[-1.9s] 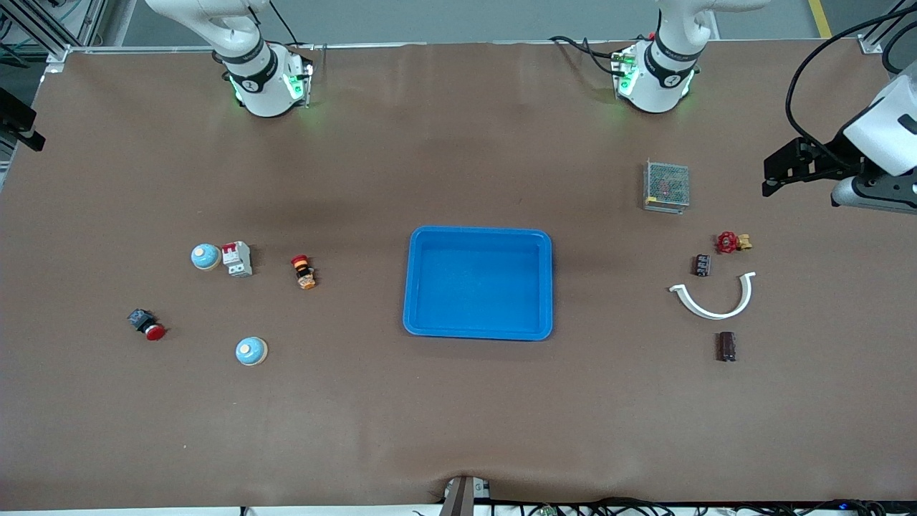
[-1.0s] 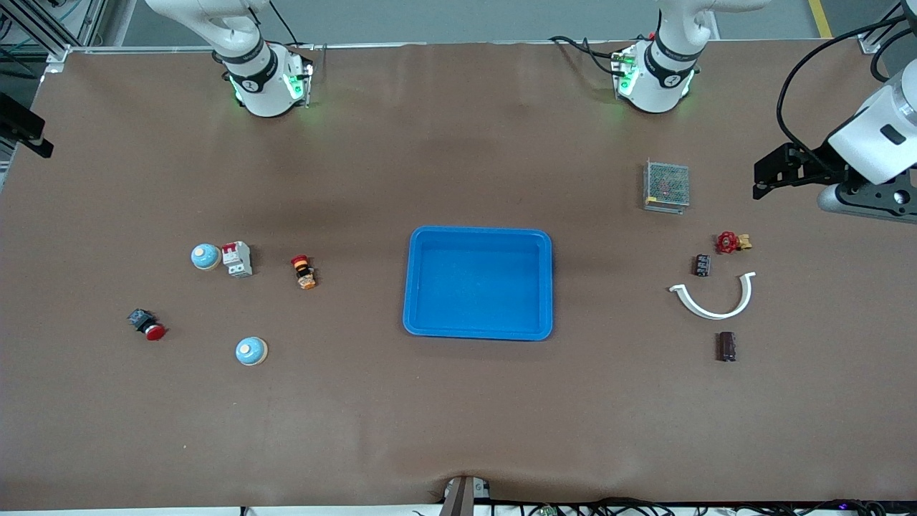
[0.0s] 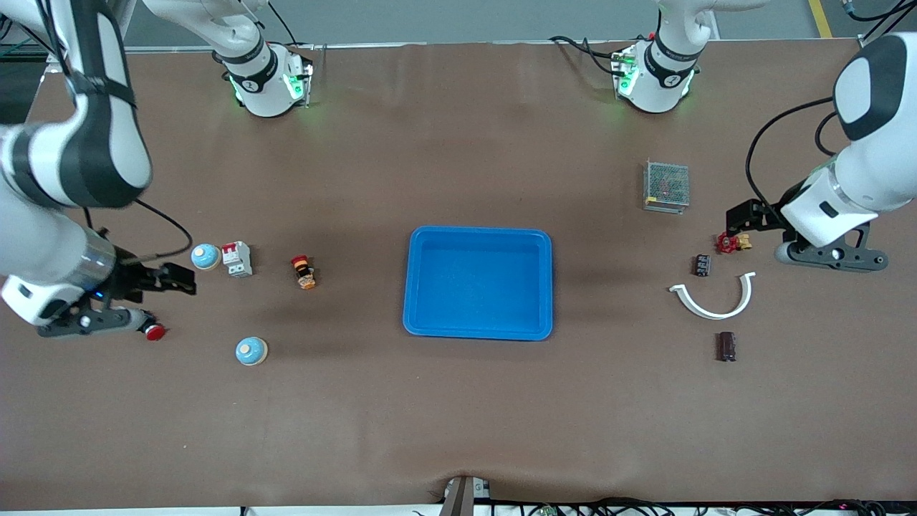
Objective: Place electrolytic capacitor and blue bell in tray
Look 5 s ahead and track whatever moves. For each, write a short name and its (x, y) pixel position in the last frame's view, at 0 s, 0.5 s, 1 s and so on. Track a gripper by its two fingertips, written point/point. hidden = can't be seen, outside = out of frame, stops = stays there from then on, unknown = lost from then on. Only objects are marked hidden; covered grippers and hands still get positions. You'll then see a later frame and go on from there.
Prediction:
blue bell: (251, 351) (251, 351) (251, 351) (251, 351) (251, 351) (251, 351) (251, 351) (251, 351) (251, 351) (251, 352) (281, 347)
robot's left gripper: (729, 232)/(781, 238) (726, 242)/(772, 247) (708, 234)/(750, 241) (708, 229)/(749, 235) (696, 230)/(736, 236) (694, 233)/(732, 239) (694, 235)/(732, 241) (695, 238)/(733, 244) (697, 243)/(736, 249) (695, 252)/(733, 258) (693, 259)/(731, 266)
robot's right gripper: (141, 296)/(190, 288) (184, 328)/(229, 321) (207, 333)/(248, 326) (220, 345)/(259, 337) (224, 355)/(263, 345) (226, 358)/(264, 348) (227, 360)/(265, 350) (228, 360)/(266, 351) (235, 361)/(261, 353) (237, 361)/(262, 353) (259, 357)/(286, 354)

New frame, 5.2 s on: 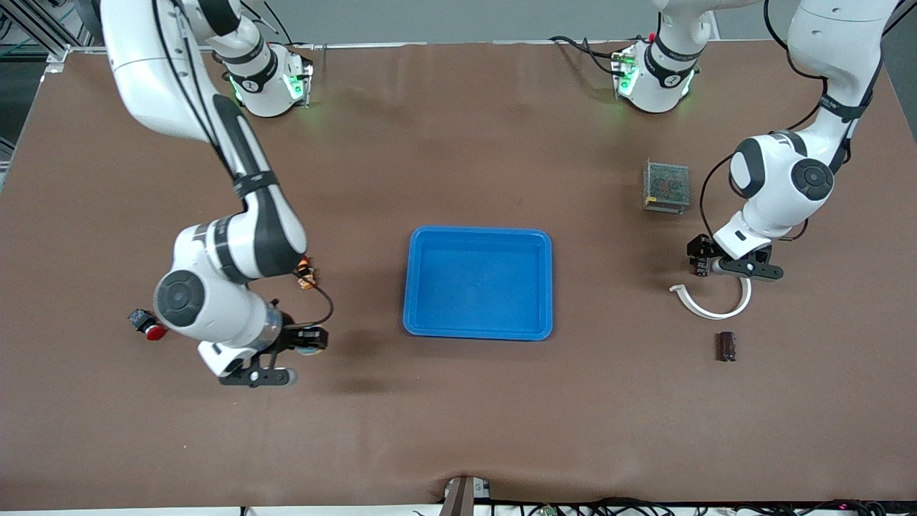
blue bell: (308, 343) (385, 307) (425, 283) (451, 264) hidden hidden hidden hidden hidden hidden (447, 258)
robot's right gripper: (294, 345)/(322, 345) (371, 308)/(399, 311) (407, 279)/(435, 284) (440, 263)/(466, 268) (433, 262)/(459, 267) (429, 259)/(454, 263) (431, 257)/(455, 260) (433, 259)/(457, 262) (432, 259)/(459, 263) (428, 257)/(465, 262) (382, 238)/(425, 244)

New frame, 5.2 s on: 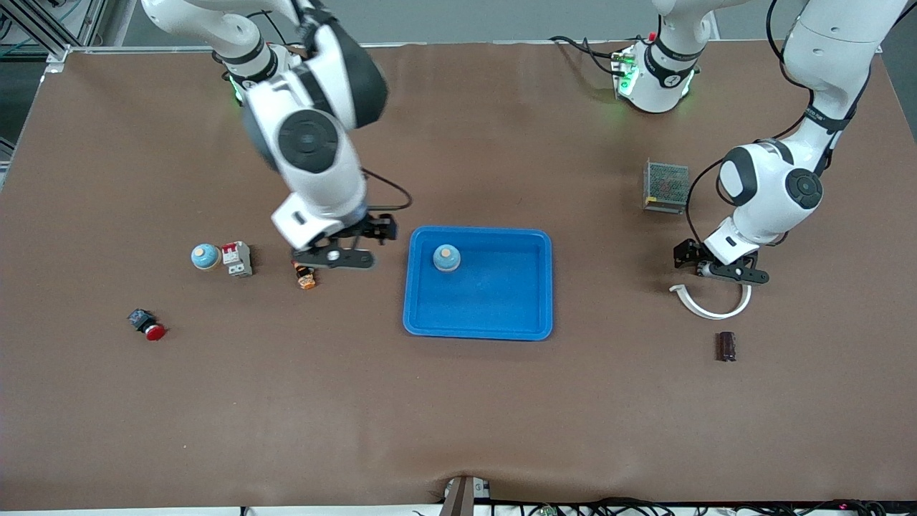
small black electrolytic capacitor: (702, 265) (702, 265) (702, 265) (702, 265) (702, 265) (705, 264) (709, 259) (705, 256) (699, 252) (674, 251) (649, 249)
robot's left gripper: (677, 265)/(712, 272) (679, 266)/(714, 272) (681, 267)/(716, 274) (681, 267)/(716, 273) (685, 268)/(713, 274) (703, 271)/(716, 273) (707, 265)/(720, 268) (706, 261)/(720, 262) (698, 258)/(711, 256) (683, 259)/(693, 250) (646, 250)/(650, 237)
robot's right gripper: (331, 236)/(378, 239) (212, 262)/(264, 253) (148, 277)/(198, 261) (108, 280)/(153, 261) (92, 273)/(134, 255) (109, 268)/(149, 251) (125, 264)/(164, 248) (144, 259)/(180, 243) (157, 254)/(192, 239) (163, 255)/(199, 240) (172, 263)/(207, 249)

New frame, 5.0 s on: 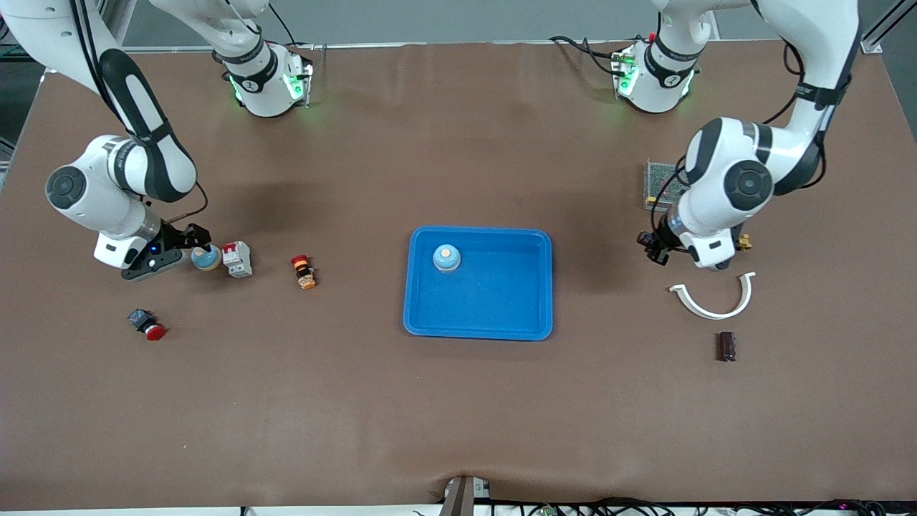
blue bell: (205, 257) (205, 257) (205, 257) (205, 257) (205, 258) (204, 260) (201, 265) (216, 280) (267, 282) (346, 274) (404, 276)
small black electrolytic capacitor: (652, 249) (620, 248) (587, 246) (545, 242) (527, 245) (524, 252) stops
robot's left gripper: (649, 251)/(654, 238) (622, 250)/(623, 236) (581, 248)/(580, 235) (535, 236)/(534, 223) (521, 255)/(520, 243) (523, 261)/(523, 249) (523, 262)/(523, 250) (534, 283)/(531, 252) (548, 294)/(546, 257) (598, 313)/(597, 273) (641, 326)/(649, 286)
robot's right gripper: (171, 263)/(206, 248) (180, 267)/(214, 253) (182, 267)/(216, 252) (184, 264)/(218, 250) (185, 264)/(218, 250) (191, 263)/(216, 253) (187, 269)/(211, 258) (180, 290)/(209, 281) (256, 280)/(285, 279) (335, 267)/(364, 272) (396, 269)/(424, 277)

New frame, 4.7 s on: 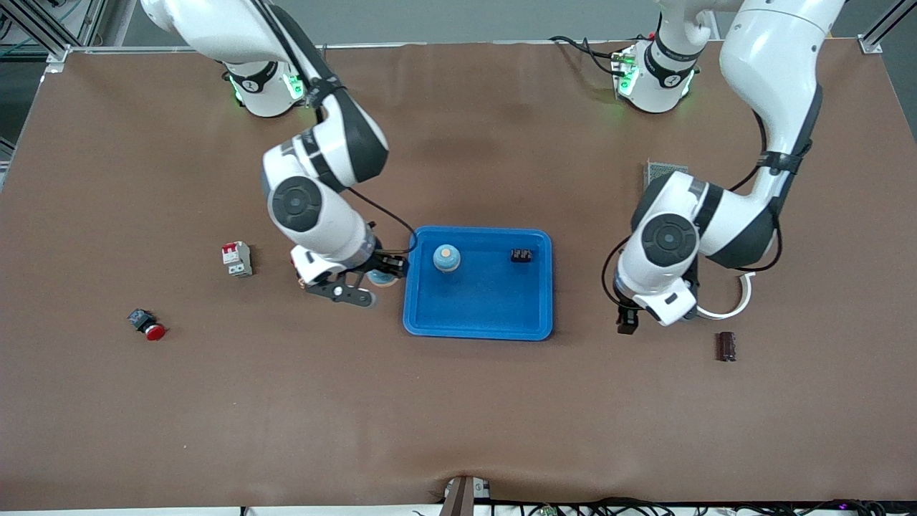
blue bell: (383, 272) (420, 279) (434, 282) (435, 290) stops
robot's left gripper: (622, 322)/(624, 281) (656, 328)/(670, 289) (706, 329)/(734, 299) (710, 330)/(753, 321) (717, 348)/(759, 344) (736, 348)/(778, 347) (721, 354)/(761, 354) (712, 348)/(751, 349) (706, 344)/(744, 345) (706, 343)/(744, 344) (711, 345)/(737, 345)
robot's right gripper: (371, 266)/(400, 273) (407, 272)/(434, 280) (421, 275)/(447, 285) (423, 284)/(448, 293) (424, 290)/(449, 299) (425, 292)/(449, 301) (423, 291)/(450, 301) (420, 287)/(454, 299) (405, 247)/(445, 260) (363, 180)/(411, 193) (264, 125)/(316, 131)

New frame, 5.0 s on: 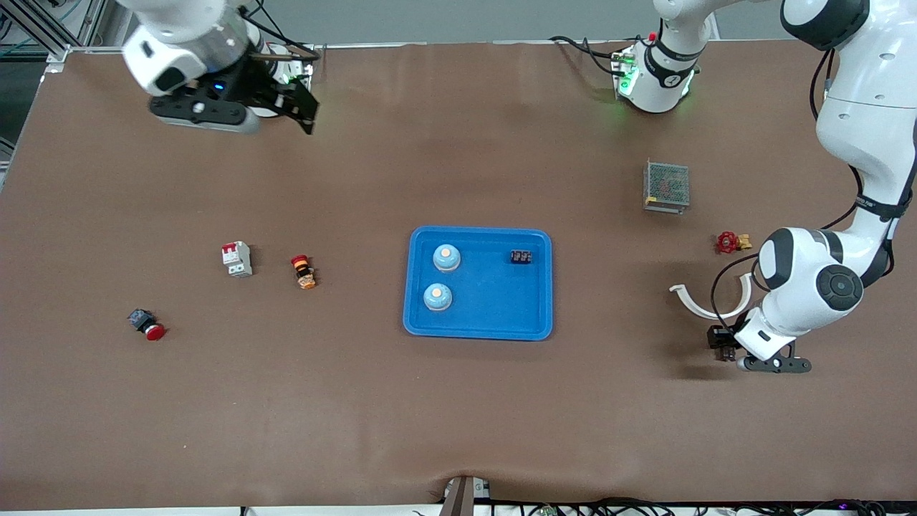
dark brown electrolytic capacitor: (726, 345) (728, 342) (724, 340) (716, 337) (708, 335) (685, 330) (658, 319) (624, 302) (584, 282) (556, 279) (540, 289)
robot's left gripper: (712, 345)/(736, 346) (717, 344)/(730, 344) (717, 343)/(727, 338) (724, 349)/(731, 338) (704, 334)/(709, 321) (675, 330)/(676, 316) (650, 322)/(648, 308) (616, 301)/(614, 287) (578, 286)/(577, 274) (550, 285)/(550, 272) (536, 295)/(536, 283)
robot's right gripper: (259, 124)/(312, 129) (158, 137)/(213, 138) (85, 154)/(141, 156) (38, 190)/(96, 191) (32, 195)/(91, 195) (23, 195)/(83, 195) stops

